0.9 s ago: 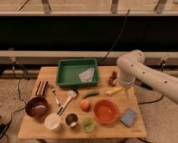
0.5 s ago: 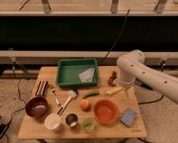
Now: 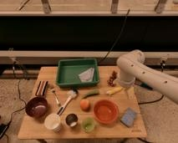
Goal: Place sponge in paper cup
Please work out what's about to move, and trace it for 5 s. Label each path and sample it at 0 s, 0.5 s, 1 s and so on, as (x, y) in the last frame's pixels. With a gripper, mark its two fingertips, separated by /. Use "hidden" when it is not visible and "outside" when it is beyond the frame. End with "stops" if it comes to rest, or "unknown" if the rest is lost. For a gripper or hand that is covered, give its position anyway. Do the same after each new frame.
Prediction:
robot's right gripper: (128, 100)/(113, 86) (128, 100)/(113, 86) (128, 100)/(113, 86) (132, 103)/(117, 89) (141, 114)/(126, 99) (141, 119)/(125, 104) (139, 121)/(123, 107) (138, 124)/(122, 109) (133, 121)/(126, 114) (131, 119)/(127, 115) (131, 119)/(127, 115)

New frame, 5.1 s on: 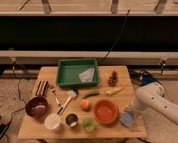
blue sponge: (127, 118) (123, 118) (107, 118) (93, 119) (88, 119) (85, 118) (72, 115) (59, 113) (55, 117) (52, 119) (51, 119)
robot's right gripper: (131, 118)/(126, 115) (127, 116)/(122, 113) (111, 115)/(106, 113) (93, 114)/(88, 113) (90, 114)/(84, 114) (88, 112)/(83, 111) (72, 107)/(67, 107) (61, 108)/(55, 109) (56, 112)/(50, 113) (56, 112)/(44, 115) (60, 111)/(37, 117)

